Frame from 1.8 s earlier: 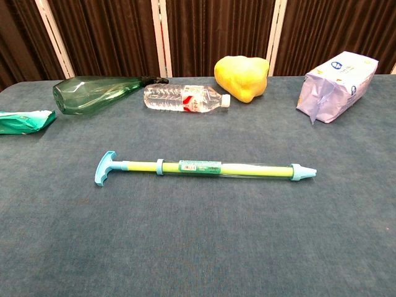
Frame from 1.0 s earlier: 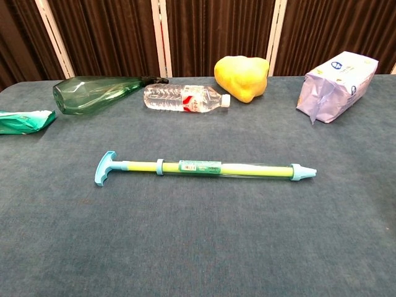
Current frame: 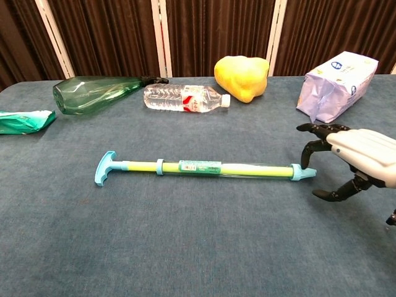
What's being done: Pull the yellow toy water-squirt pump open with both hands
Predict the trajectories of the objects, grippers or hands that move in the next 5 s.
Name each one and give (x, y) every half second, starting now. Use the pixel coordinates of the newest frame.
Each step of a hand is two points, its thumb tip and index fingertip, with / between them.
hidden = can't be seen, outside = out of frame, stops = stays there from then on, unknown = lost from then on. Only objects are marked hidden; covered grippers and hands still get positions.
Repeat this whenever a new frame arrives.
yellow toy water-squirt pump: (205, 169) (204, 169) (204, 170) (202, 169) (202, 167) (205, 164) (210, 160) (220, 157) (226, 153) (230, 151) (235, 147)
left robot hand: outside outside outside outside outside (62, 162)/(66, 135) (100, 161)/(101, 135) (123, 172)/(123, 150) (144, 164)/(144, 140) (148, 171)/(147, 151) (143, 163)/(141, 156)
right robot hand: (313, 192)/(304, 168) (293, 183)/(285, 160) (280, 185)/(276, 167) (278, 183)/(274, 166) (277, 180)/(274, 164) (280, 175)/(277, 159) (285, 169)/(282, 153) (293, 166)/(291, 150) (299, 161)/(297, 145) (304, 158)/(301, 142) (311, 151)/(308, 134)

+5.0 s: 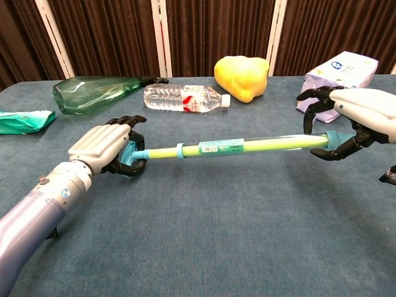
yellow toy water-squirt pump: (235, 147) (236, 135) (235, 130) (235, 125) (235, 121) (235, 119) (237, 116) (238, 113) (248, 124) (265, 148) (264, 164)
left robot hand: (143, 163)/(141, 156) (135, 154)/(134, 146) (125, 150)/(124, 143) (113, 147)/(111, 139) (89, 146)/(89, 138) (73, 149)/(73, 140) (61, 152)/(62, 141) (55, 153)/(56, 142) (73, 157)/(71, 122) (100, 161)/(94, 95) (89, 153)/(84, 87)
right robot hand: (311, 151)/(308, 134) (316, 140)/(317, 124) (327, 134)/(329, 119) (340, 127)/(342, 114) (361, 120)/(362, 107) (376, 114)/(377, 102) (385, 110)/(387, 97) outside outside outside outside

